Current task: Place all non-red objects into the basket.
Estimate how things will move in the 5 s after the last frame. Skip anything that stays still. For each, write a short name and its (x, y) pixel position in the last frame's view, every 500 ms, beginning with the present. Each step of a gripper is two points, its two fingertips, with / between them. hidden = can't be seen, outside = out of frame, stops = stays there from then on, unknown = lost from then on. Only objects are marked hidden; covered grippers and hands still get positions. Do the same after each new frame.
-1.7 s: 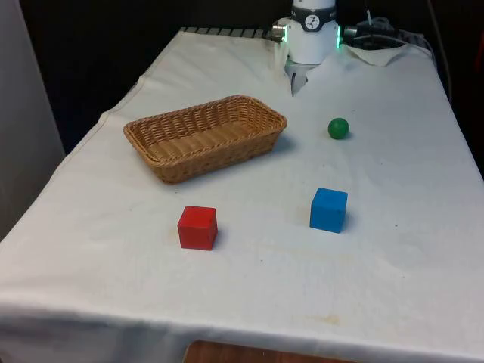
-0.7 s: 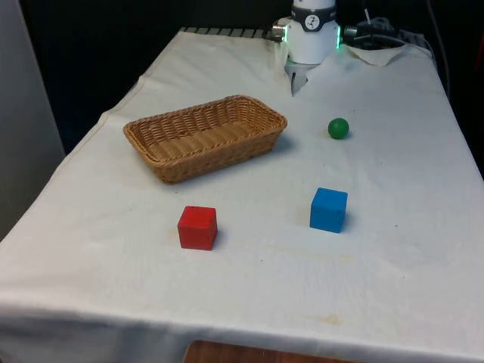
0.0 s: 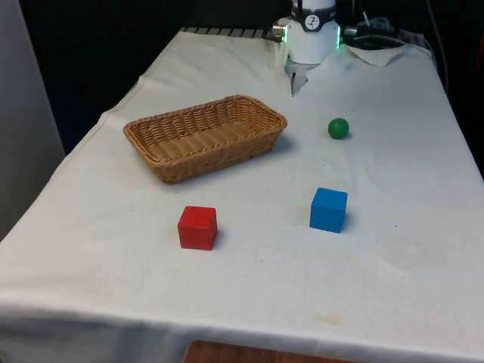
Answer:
black two-finger gripper: (300, 17)/(353, 16) (311, 36)/(362, 34) (321, 54)/(371, 52) (328, 72)/(377, 70) (330, 87)/(377, 84) (329, 100)/(376, 97) (325, 112)/(371, 110) (320, 124)/(365, 122) (318, 130)/(363, 129) (318, 127)/(363, 125) (324, 128)/(357, 126)

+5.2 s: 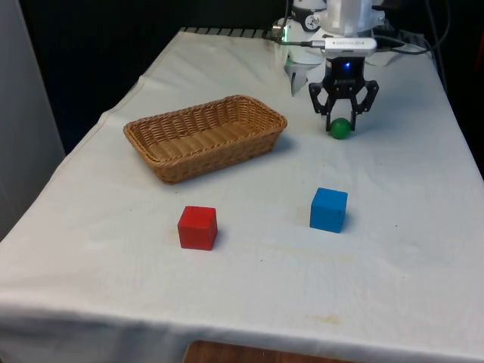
green ball: (340, 129) (341, 127) (337, 111) (324, 90) (303, 81) (279, 74) (259, 83) (241, 103) (226, 120) (224, 128) (222, 136)
black two-finger gripper: (328, 131)/(352, 130) (329, 130)/(353, 129) (324, 114)/(350, 112) (311, 93)/(338, 92) (289, 84)/(316, 83) (266, 77)/(293, 76) (247, 86)/(273, 85) (229, 104)/(254, 105) (214, 119)/(240, 121) (207, 122)/(239, 125) (200, 125)/(239, 130)

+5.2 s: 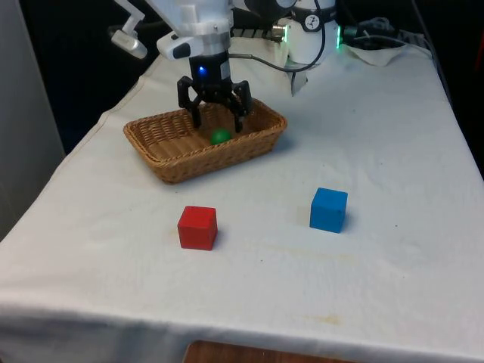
black two-finger gripper: (197, 126)/(239, 132) (195, 108)/(238, 110) (208, 91)/(254, 93) (234, 82)/(284, 81) (257, 82)/(312, 79) (270, 85)/(326, 83) (295, 102)/(353, 100) (307, 135)/(366, 135) (305, 164)/(364, 165) (296, 188)/(355, 188) (306, 204)/(365, 205)

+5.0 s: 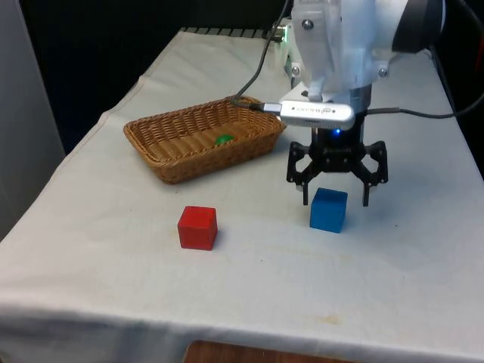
blue cube: (328, 210) (328, 210) (330, 210) (332, 210) (334, 210) (328, 190) (312, 161) (291, 140) (264, 123) (236, 113) (211, 104)
black two-finger gripper: (306, 204)/(365, 205) (304, 215)/(363, 216) (308, 217)/(359, 218) (312, 219)/(355, 220) (316, 222)/(352, 222) (309, 201)/(345, 202) (294, 172)/(330, 174) (273, 150)/(309, 152) (247, 134)/(281, 135) (220, 122)/(253, 125) (196, 113)/(228, 116)

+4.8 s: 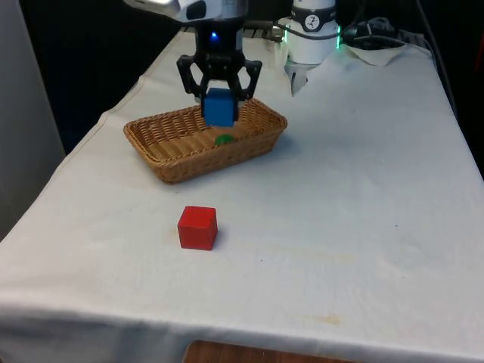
blue cube: (219, 107) (199, 99) (183, 96) (186, 108) (190, 119) (196, 131) (198, 135) stops
black two-finger gripper: (203, 116)/(236, 119) (184, 108)/(215, 112) (169, 104)/(199, 108) (172, 116)/(201, 119) (172, 123)/(205, 126) (171, 128)/(210, 132) (169, 127)/(213, 131) (172, 110)/(218, 113) (184, 87)/(231, 89) (208, 80)/(257, 80) (236, 82)/(288, 81)

